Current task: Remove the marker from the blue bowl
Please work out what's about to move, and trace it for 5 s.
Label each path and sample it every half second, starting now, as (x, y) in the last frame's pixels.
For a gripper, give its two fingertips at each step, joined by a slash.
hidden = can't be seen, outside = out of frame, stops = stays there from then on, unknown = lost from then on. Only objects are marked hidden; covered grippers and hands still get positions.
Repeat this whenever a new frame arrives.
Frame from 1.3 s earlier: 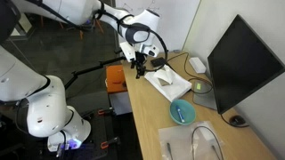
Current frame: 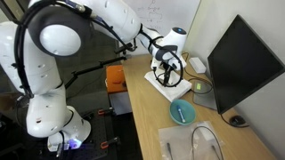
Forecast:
blue and white marker: (180, 114) (180, 114) (180, 114) (180, 114) (180, 114) (180, 114) (180, 114) (180, 114) (177, 106) (173, 99) (168, 92)
black robot gripper: (165, 86)/(167, 81) (171, 93)/(177, 89) (176, 100)/(186, 97) (178, 108)/(190, 106) (174, 113)/(183, 116) (173, 113)/(183, 116) (174, 112)/(184, 116) (177, 113)/(182, 115) (174, 106)/(178, 107) (171, 99)/(175, 99) (167, 93)/(170, 93)

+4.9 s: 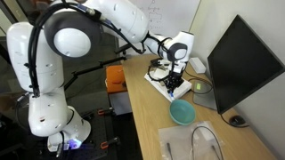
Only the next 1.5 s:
blue and white marker: (170, 92) (158, 95) (155, 98) (155, 99)
black robot gripper: (169, 92)/(172, 92) (157, 95)/(160, 95) (153, 97)/(158, 96) (153, 96)/(159, 95)

